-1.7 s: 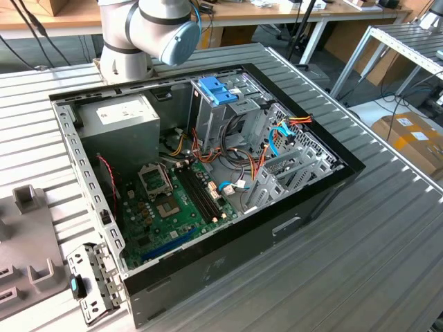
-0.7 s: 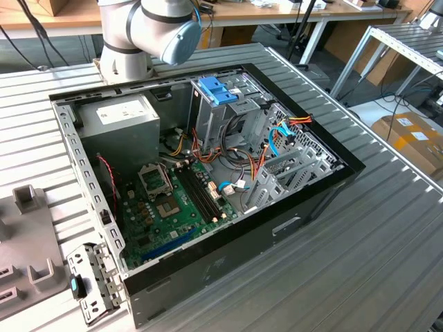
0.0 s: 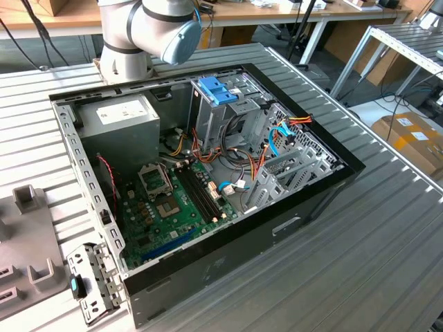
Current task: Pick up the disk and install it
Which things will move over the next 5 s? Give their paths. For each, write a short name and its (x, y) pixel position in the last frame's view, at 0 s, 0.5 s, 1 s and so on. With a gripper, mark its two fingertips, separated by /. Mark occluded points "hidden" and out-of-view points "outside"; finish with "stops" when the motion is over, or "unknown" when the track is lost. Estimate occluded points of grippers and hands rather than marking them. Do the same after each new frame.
hard disk in blue caddy: hidden hidden (0, 73) (0, 71) (1, 70) (3, 68) (5, 67) (7, 66) (15, 64) (28, 63) (40, 62)
gripper: outside outside outside outside outside outside outside outside outside (4, 29)/(7, 39) (16, 28)/(19, 38)

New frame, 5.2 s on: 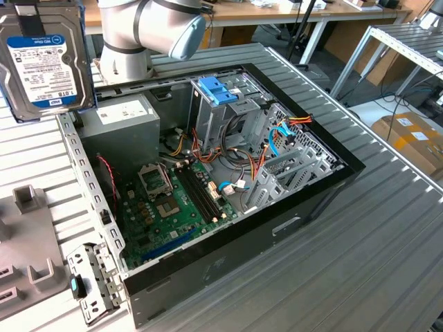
hard disk in blue caddy: (45, 62) (59, 60) (73, 58) (87, 57) (100, 56) (114, 54) (128, 53) (142, 52) (157, 50) (171, 49) (181, 48)
gripper: (25, 27)/(28, 37) (45, 26)/(49, 36) (62, 25)/(67, 34) (80, 23)/(86, 33) (94, 22)/(100, 31) (109, 22)/(115, 30) (124, 20)/(131, 29) (145, 19)/(152, 27) (159, 18)/(166, 26) (171, 18)/(179, 25) (181, 17)/(189, 24)

